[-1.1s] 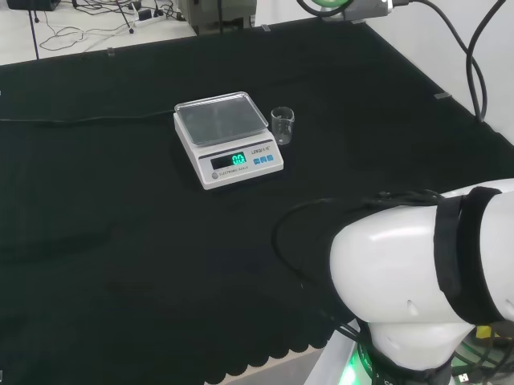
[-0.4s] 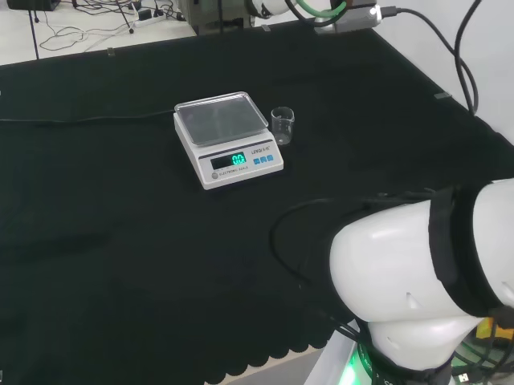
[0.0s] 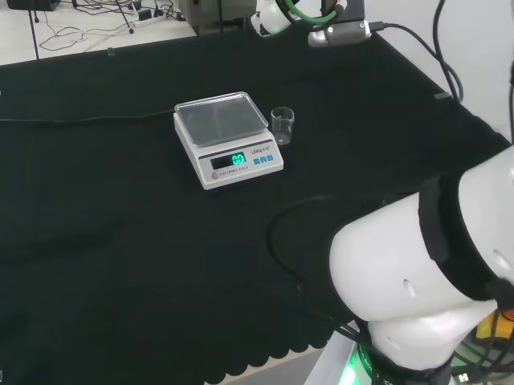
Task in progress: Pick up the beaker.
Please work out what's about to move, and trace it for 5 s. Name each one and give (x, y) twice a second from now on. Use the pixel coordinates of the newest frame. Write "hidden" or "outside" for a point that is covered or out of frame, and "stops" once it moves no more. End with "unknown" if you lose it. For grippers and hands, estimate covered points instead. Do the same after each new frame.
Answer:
robot's hand: (262, 12) (261, 35) (266, 38) (276, 49) (273, 66) (269, 83) (271, 94) (275, 102) (276, 105) (276, 115) (279, 122)

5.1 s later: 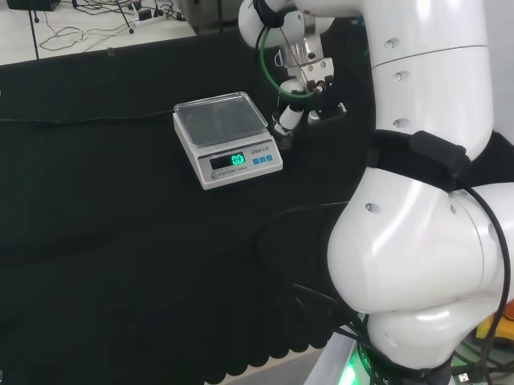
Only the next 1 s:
small clear glass beaker: (284, 131) (281, 129) (287, 107)
robot's hand: (280, 124) (286, 129) (294, 108)

